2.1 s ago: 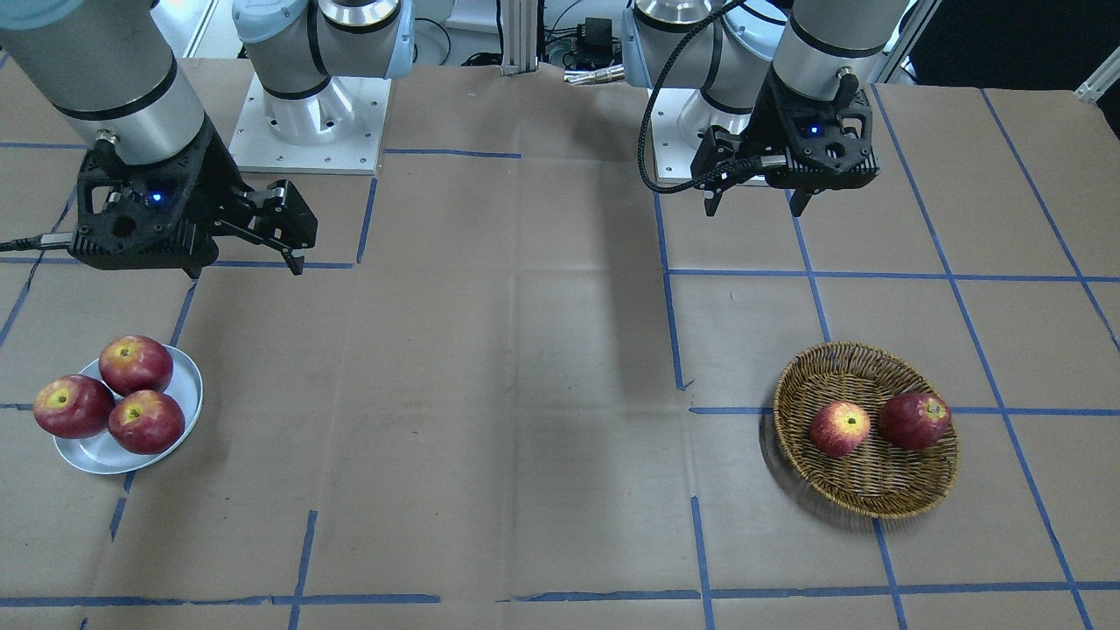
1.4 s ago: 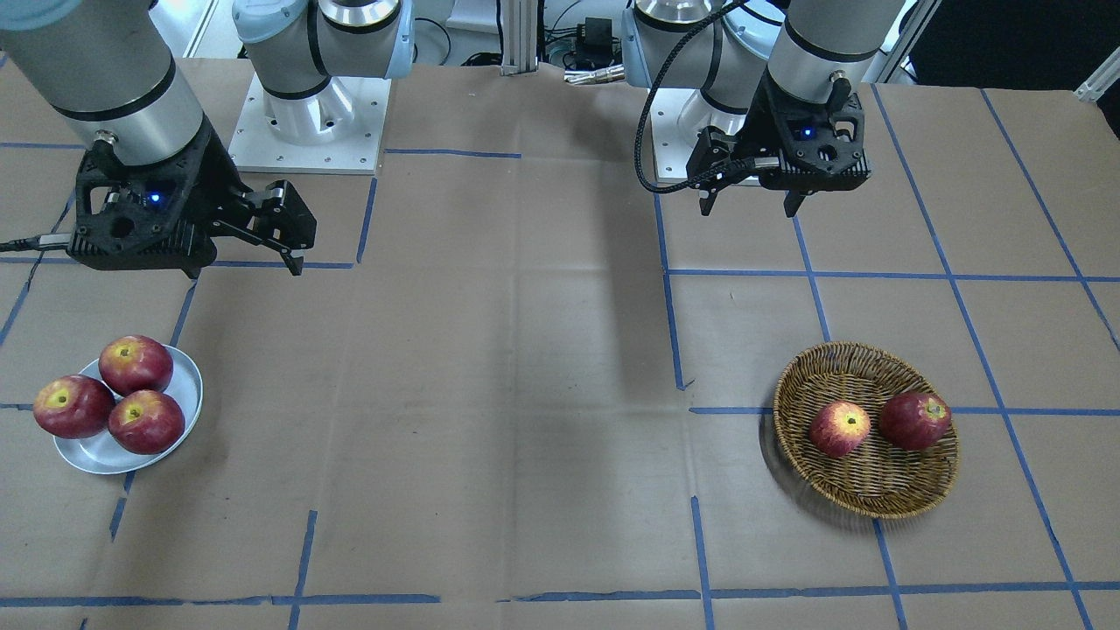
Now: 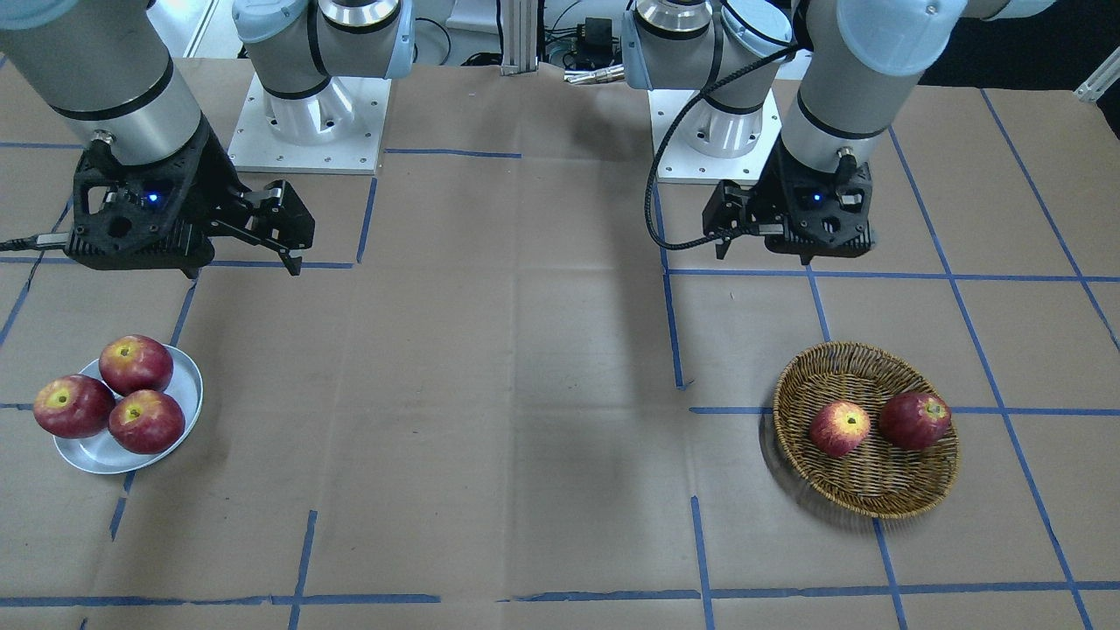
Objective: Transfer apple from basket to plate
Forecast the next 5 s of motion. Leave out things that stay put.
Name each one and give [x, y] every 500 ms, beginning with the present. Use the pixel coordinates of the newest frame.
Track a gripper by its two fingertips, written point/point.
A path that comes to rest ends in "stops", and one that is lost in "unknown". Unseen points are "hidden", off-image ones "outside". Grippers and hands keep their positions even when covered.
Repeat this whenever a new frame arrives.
red-yellow apple: [840, 427] [840, 427] [840, 427] [840, 427] [840, 427] [847, 433] [797, 435] [731, 435] [666, 436] [603, 431] [541, 426]
robot's left gripper: [797, 257]/[721, 252] [873, 374]/[797, 359] [908, 420]/[836, 406] [886, 425]/[822, 420] [871, 430]/[810, 426] [862, 440]/[820, 438] [865, 441]/[830, 442] [783, 440]/[746, 445] [639, 437]/[604, 446] [559, 430]/[524, 440] [533, 423]/[494, 435]

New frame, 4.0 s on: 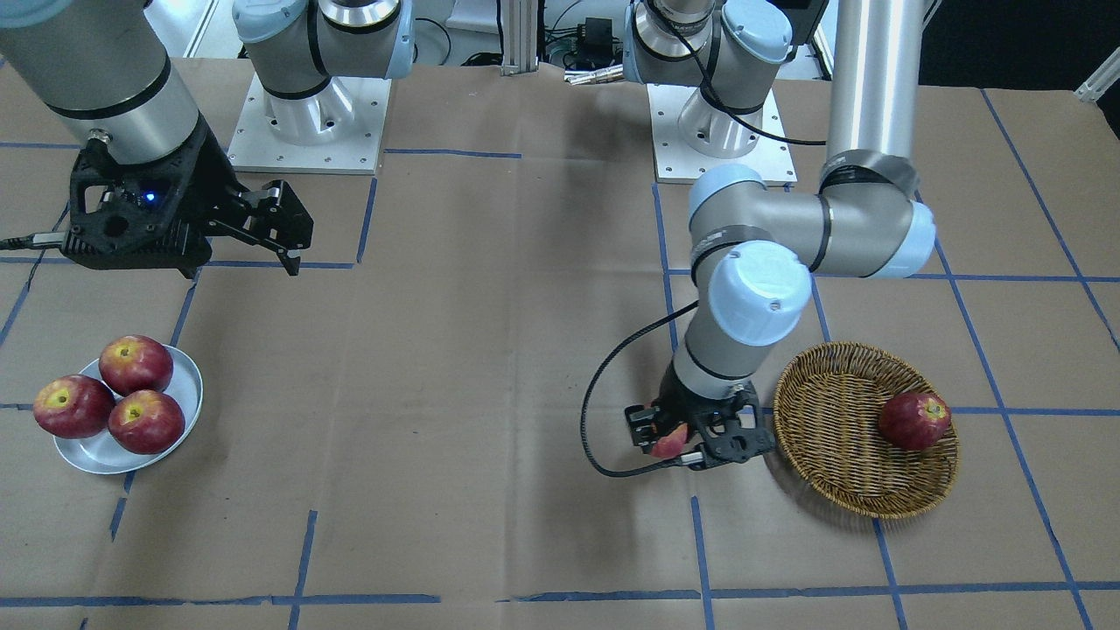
red-yellow apple: [669, 436] [606, 431] [544, 426] [515, 423] stops
robot's left gripper: [645, 437]/[611, 446] [561, 431]/[526, 441] [533, 423]/[495, 435] [540, 422]/[486, 438] [584, 407]/[514, 423] [696, 352]/[617, 356] [776, 285]/[694, 286] [795, 263]/[711, 260] [793, 253]/[710, 250] stops
robot's right gripper: [292, 267]/[198, 269] [292, 266]/[197, 269] [292, 267]/[197, 269] [292, 268]/[197, 270] [291, 267]/[196, 270] [294, 283]/[197, 285] [339, 319]/[243, 322] [466, 378]/[378, 378] [543, 413]/[468, 417] [541, 429]/[473, 433] [546, 418]/[483, 422]

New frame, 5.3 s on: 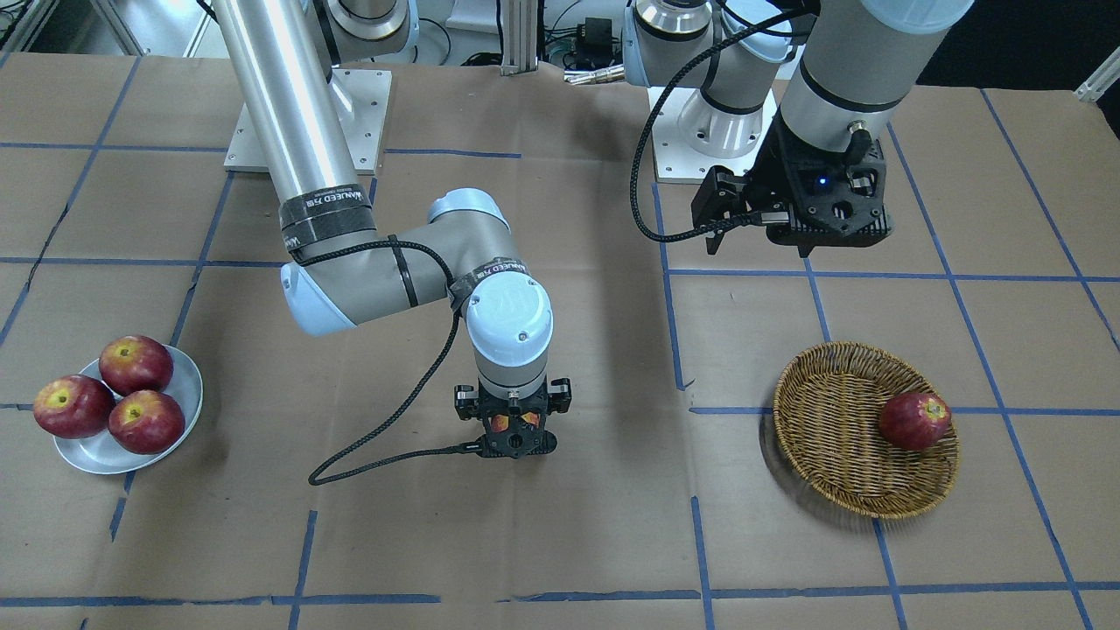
red-yellow apple: [515, 423] [486, 425] [445, 426] [258, 414] [70, 402] [59, 395] [71, 389] [81, 383] [88, 382] stops
robot's right gripper: [542, 414]/[484, 418] [533, 428]/[494, 430] [449, 429]/[404, 430] [230, 415]/[178, 423] [95, 391]/[45, 404] [95, 366]/[49, 378] [108, 377]/[63, 387] [112, 377]/[65, 388] [112, 371]/[36, 388] [82, 348]/outside [170, 292]/[75, 308]

